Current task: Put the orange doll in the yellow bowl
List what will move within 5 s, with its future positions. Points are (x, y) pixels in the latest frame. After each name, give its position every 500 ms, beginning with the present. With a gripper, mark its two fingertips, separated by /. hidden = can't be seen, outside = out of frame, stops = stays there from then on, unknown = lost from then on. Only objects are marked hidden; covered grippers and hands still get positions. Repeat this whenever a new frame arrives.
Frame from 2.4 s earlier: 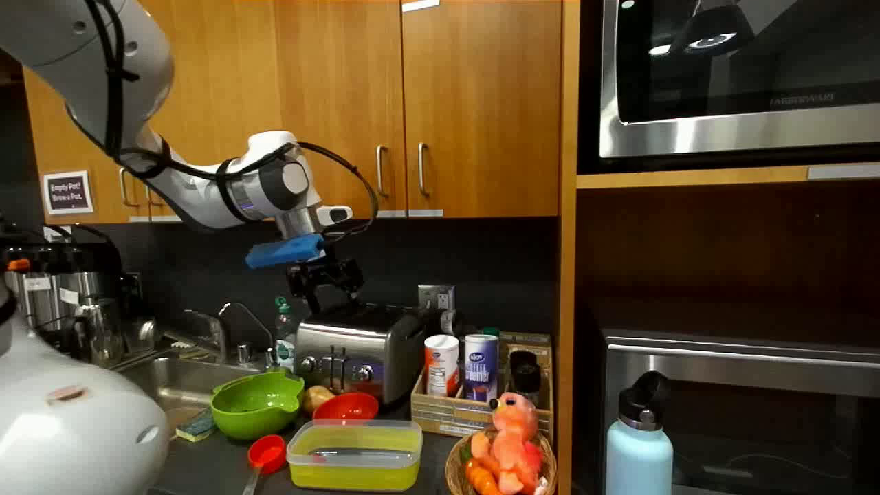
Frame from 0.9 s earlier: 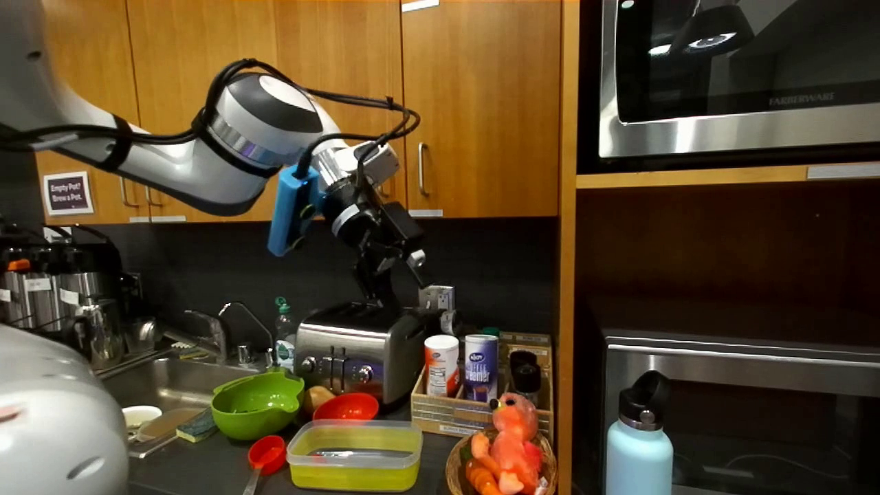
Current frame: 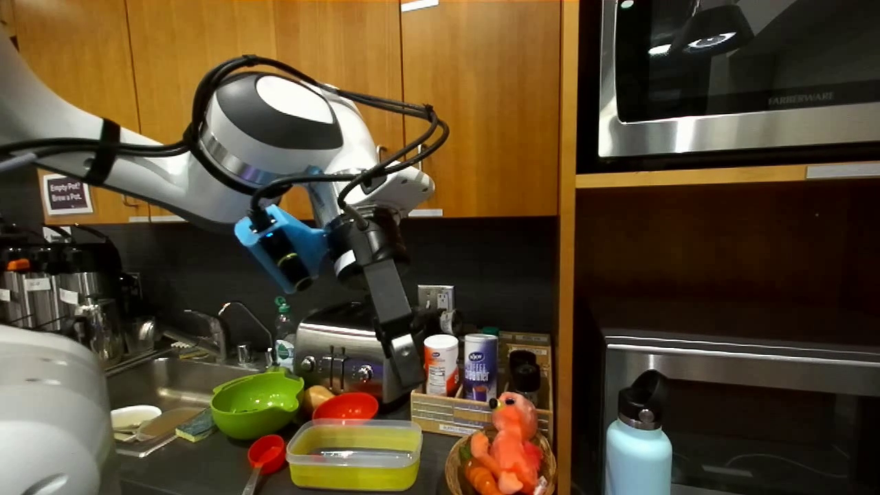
gripper: (422, 382)/(414, 389) (432, 383)/(432, 383) (393, 439)/(397, 429) (465, 395)/(462, 388) (462, 399)/(475, 386) (407, 434)/(441, 416) (415, 432)/(462, 409) (417, 431)/(465, 410) (419, 439)/(467, 420) (424, 439)/(469, 421) (431, 439)/(467, 425)

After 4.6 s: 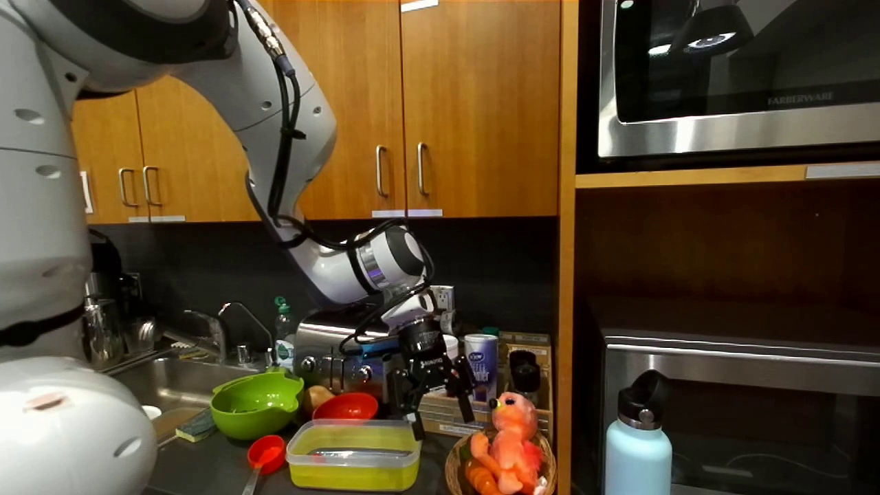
gripper: (425, 438)/(469, 420) (433, 442)/(467, 429) (443, 444)/(473, 430) (410, 442)/(427, 426) (395, 435)/(400, 415) (384, 434)/(374, 412) (444, 425)/(425, 417) (447, 433)/(428, 424) (489, 432)/(466, 416) (499, 471)/(472, 450) (491, 487)/(464, 469)

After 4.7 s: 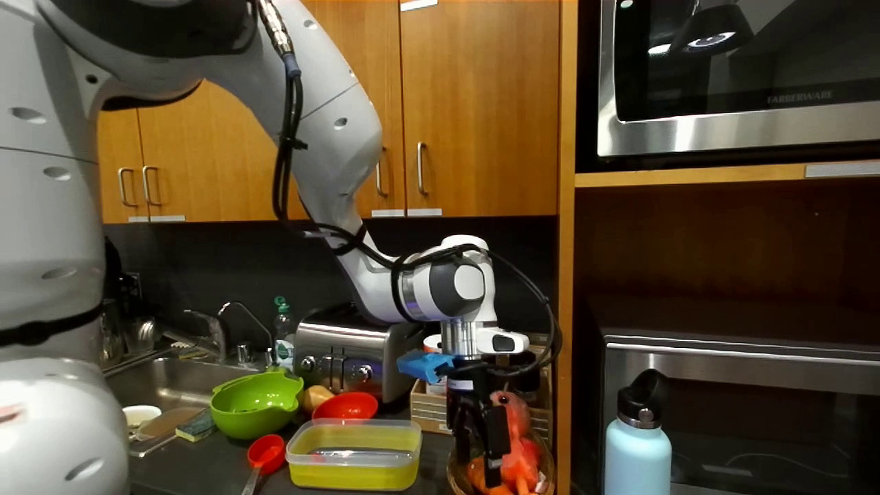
gripper: (495, 483)/(466, 462) (486, 489)/(467, 477) (479, 486)/(475, 484) (517, 475)/(496, 470) (532, 470)/(503, 465) (518, 474)/(511, 472) (499, 456)/(497, 456) (504, 457)/(484, 453) (503, 470)/(471, 459) (492, 482)/(472, 474) (491, 482)/(474, 475)

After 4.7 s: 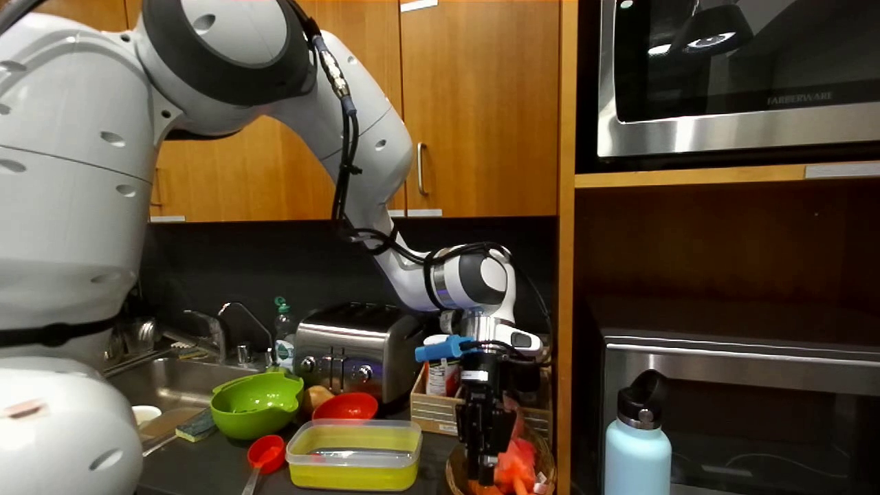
orange plush doll: (506, 447) (506, 447) (506, 448) (504, 449) (498, 451) (495, 450) (494, 447) (494, 445) (490, 435) (474, 413) (468, 402)
round wicker basket: (499, 466) (499, 466) (499, 466) (499, 466) (499, 468) (499, 470) (498, 469) (490, 464) (484, 461) stops
toy carrot with green leaves: (485, 485) (485, 485) (485, 485) (485, 485) (491, 488) (498, 490) (503, 490) (491, 484) stops
gripper: (489, 482)/(475, 477) (494, 481)/(471, 472) (501, 476)/(469, 465) (508, 475)/(475, 463) (507, 484)/(485, 474) (500, 485)/(495, 482) (500, 483)/(495, 482) (486, 456)/(482, 455) (477, 420)/(473, 420) (466, 385)/(462, 385) (465, 349)/(461, 350)

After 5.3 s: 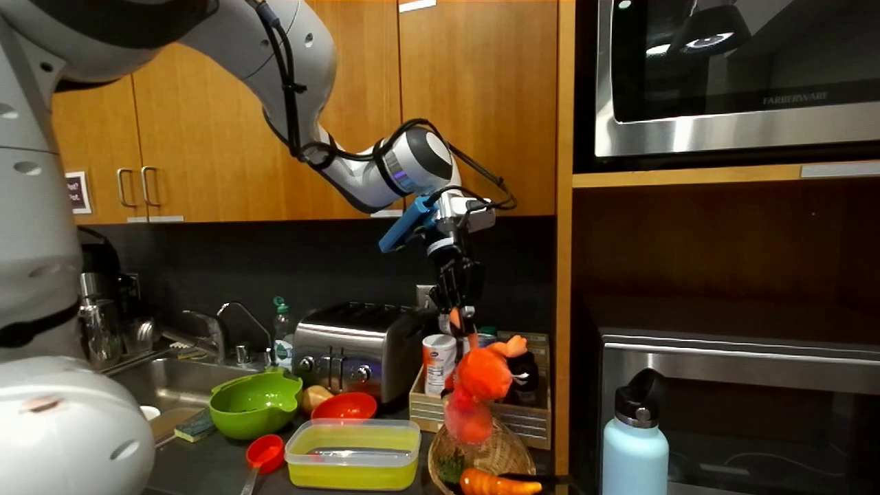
orange plush doll: (480, 384) (436, 373) (395, 363) (371, 359) (321, 356) (297, 354) (323, 359) (332, 371) (326, 384) (320, 393) (319, 418)
round wicker basket: (481, 461) (463, 454) (445, 448) stops
toy carrot with green leaves: (491, 483) (471, 474) (452, 466) stops
gripper: (468, 333)/(464, 335) (425, 323)/(421, 325) (384, 315)/(381, 315) (359, 312)/(357, 312) (284, 304)/(282, 305) (273, 303)/(273, 304) (313, 311)/(311, 311) (324, 323)/(321, 323) (318, 337)/(315, 337) (312, 344)/(308, 344) (318, 346)/(307, 343)

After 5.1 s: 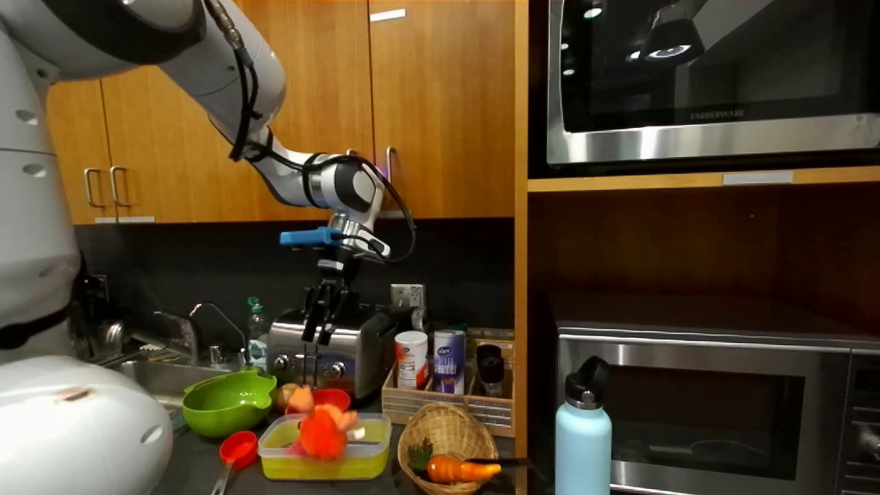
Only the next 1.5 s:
gripper: (321, 345)/(307, 341) (330, 341)/(308, 336) (332, 341)/(307, 337) (315, 359)/(292, 351)

